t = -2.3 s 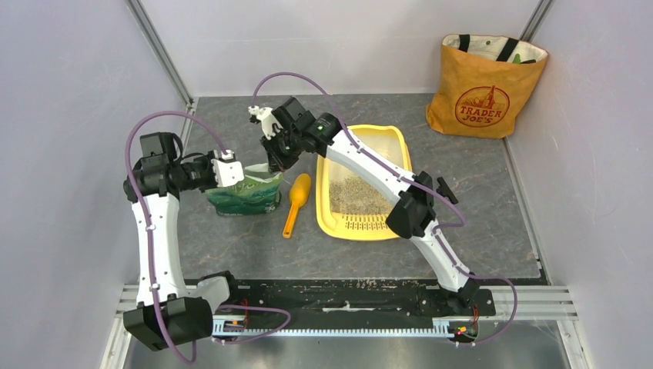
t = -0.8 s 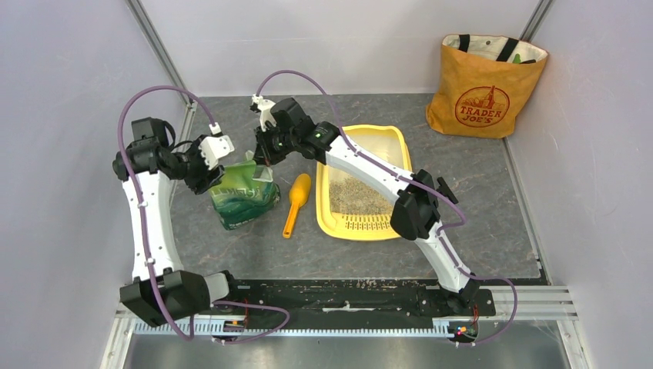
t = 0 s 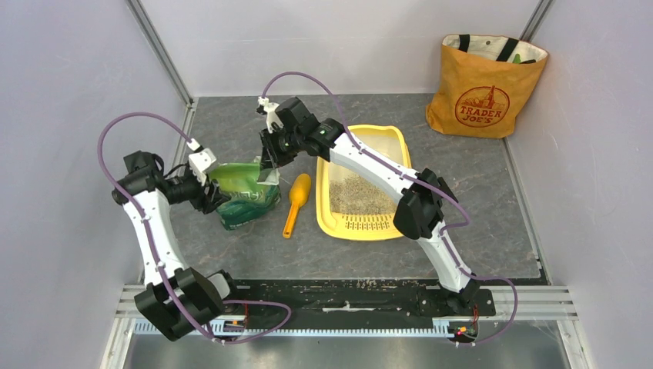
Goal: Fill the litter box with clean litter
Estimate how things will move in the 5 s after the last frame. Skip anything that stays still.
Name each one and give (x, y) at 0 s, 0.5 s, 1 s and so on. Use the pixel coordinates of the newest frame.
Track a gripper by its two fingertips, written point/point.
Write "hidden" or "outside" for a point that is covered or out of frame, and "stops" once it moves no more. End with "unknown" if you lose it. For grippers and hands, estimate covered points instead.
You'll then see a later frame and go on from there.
robot's left gripper: (220, 182)/(230, 196) (227, 180)/(227, 180) (226, 178)/(226, 178) (226, 175)/(226, 175) (235, 167)/(235, 167) (220, 165)/(220, 165) (219, 168)/(219, 168) stops
robot's right gripper: (261, 168)/(264, 166) (261, 164)/(261, 164) (267, 169)/(276, 163) (253, 159)/(253, 159) (238, 164)/(238, 164) (257, 156)/(257, 156) (251, 164)/(270, 159) (261, 177)/(272, 160) (267, 144)/(275, 123) (256, 164)/(253, 136) (248, 157)/(248, 157)

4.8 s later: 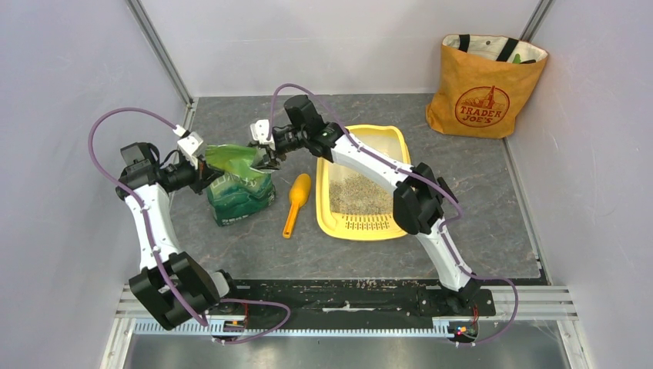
yellow litter box: (366, 182) (366, 182) (366, 182) (366, 182) (366, 182) (366, 182) (366, 182) (366, 182) (366, 182) (366, 182) (379, 185)
robot's left gripper: (223, 171)/(223, 171) (221, 169)/(221, 169) (217, 173)/(217, 173) (236, 174)/(236, 174) (238, 172)/(238, 172) (215, 161)/(226, 178) (193, 136)/(217, 155) (260, 186)/(272, 209) (279, 220)/(290, 240) (281, 219)/(293, 236) (283, 224)/(287, 228)
robot's right gripper: (251, 168)/(246, 149) (249, 150)/(249, 150) (249, 154)/(249, 154) (251, 154)/(251, 154) (248, 162)/(248, 162) (253, 148)/(260, 144) (258, 140)/(275, 129) (307, 105)/(329, 96) (325, 116)/(348, 108) stops

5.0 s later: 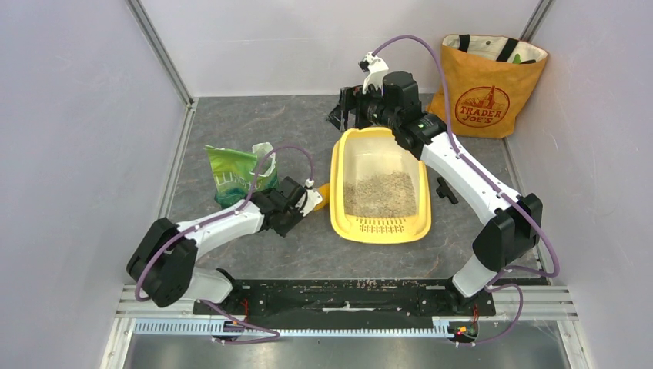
orange plastic scoop: (308, 206) (309, 182) (332, 124) (346, 98) (348, 102) (366, 131) (348, 150) (343, 152) (331, 125) (318, 91) (313, 90)
robot's left gripper: (283, 223)/(287, 227) (279, 206)/(284, 210) (311, 167)/(316, 170) (337, 150)/(340, 154) (320, 146)/(334, 156) (293, 123)/(312, 132) (316, 140)/(329, 142) (325, 146)/(325, 146) (299, 120)/(299, 120) (286, 91)/(286, 91) (281, 89)/(281, 89)
robot's right gripper: (328, 117)/(350, 109) (328, 121)/(350, 112) (349, 116)/(370, 109) (329, 120)/(340, 115) (333, 119)/(338, 117) (372, 147)/(378, 139) (369, 157)/(372, 147) (361, 171)/(372, 139) (379, 148)/(396, 140) (362, 166)/(362, 166) (337, 164)/(337, 164)

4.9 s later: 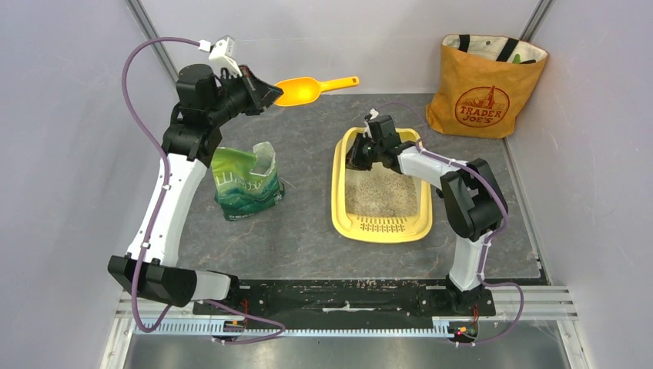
orange plastic scoop: (313, 90) (311, 91) (311, 103) (323, 116) (329, 121) (330, 122) (352, 118) (422, 130) (455, 162) (431, 170) (430, 137)
yellow litter box: (382, 186) (360, 186) (357, 186) (356, 186) (356, 186) (356, 186) (356, 186) (356, 186) (356, 186) (350, 187) (343, 188)
robot's left gripper: (281, 89)/(281, 89) (278, 88)/(278, 88) (278, 101)/(278, 101) (287, 112)/(287, 112) (294, 116)/(294, 116) (295, 117)/(295, 117) (291, 120)/(297, 122) (274, 111)/(289, 118) (273, 111)/(288, 118) (270, 111)/(286, 118) (254, 116)/(274, 124)
robot's right gripper: (340, 166)/(340, 166) (325, 161)/(325, 161) (328, 166)/(339, 168) (375, 139)/(387, 137) (365, 113)/(366, 118) (357, 120)/(357, 123) (359, 123)/(360, 125) (450, 117)/(454, 120) (463, 166)/(470, 169) (440, 162)/(445, 165) (425, 143)/(429, 146)

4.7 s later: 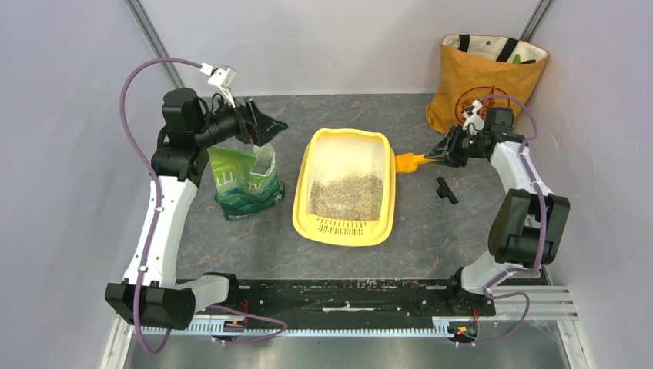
green litter bag: (247, 182) (247, 182) (247, 182) (247, 182) (247, 182) (247, 182) (247, 183) (247, 186) (247, 189) (244, 193) (241, 197)
orange plastic scoop: (422, 161) (421, 119) (357, 102) (310, 120) (300, 141) (300, 143) (298, 141) (290, 152) (281, 163) hidden hidden
robot's left gripper: (269, 116)/(286, 123) (214, 115)/(238, 128) (195, 166)/(212, 182) (209, 169)/(222, 188) (219, 168)/(226, 180) (226, 171)/(228, 174) (227, 176)/(227, 176) (226, 177)/(226, 177) (231, 178)/(231, 178) (234, 180)/(234, 180) (241, 181)/(241, 181)
robot's right gripper: (426, 156)/(431, 160) (451, 106)/(456, 108) (375, 100)/(379, 100) (328, 116)/(331, 115) (317, 130)/(321, 129) (312, 133)/(317, 132) (305, 134)/(311, 132) (291, 147)/(297, 146) (284, 161)/(290, 161) (270, 174)/(277, 174) (259, 179)/(265, 179)

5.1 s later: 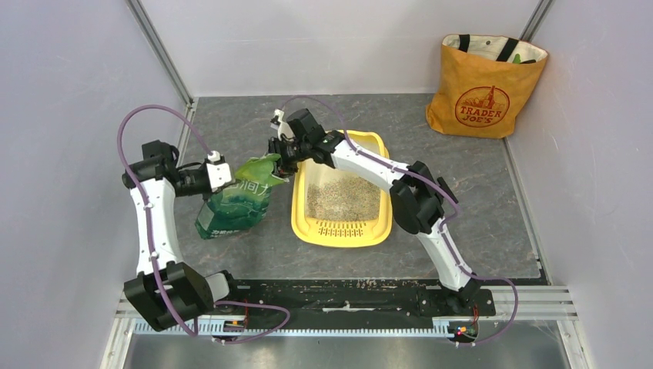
green litter bag: (240, 198) (242, 189) (254, 185) (258, 185) stops
orange plastic scoop: hidden hidden (277, 174) (288, 169) (304, 164) (320, 163) (330, 163) (343, 161) (362, 166) (363, 160) (351, 154)
robot's left gripper: (241, 179)/(241, 179) (242, 170)/(242, 170) (246, 169)/(246, 169) (252, 170)/(252, 170) stops
robot's right gripper: (258, 181)/(263, 182) (265, 180)/(269, 182) (291, 171)/(294, 173) (305, 166)/(307, 169) (320, 160)/(322, 164) (335, 159)/(337, 163) (346, 160)/(348, 164) (361, 158)/(362, 162) (376, 162)/(379, 165) (373, 166)/(380, 164) (356, 150)/(361, 148)

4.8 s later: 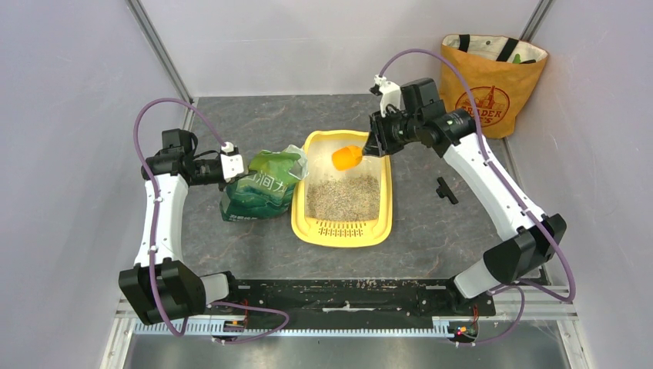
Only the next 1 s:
orange plastic scoop: (358, 154) (337, 154) (316, 154)
robot's right gripper: (364, 152)/(370, 149) (351, 145)/(356, 144) (333, 145)/(338, 145)

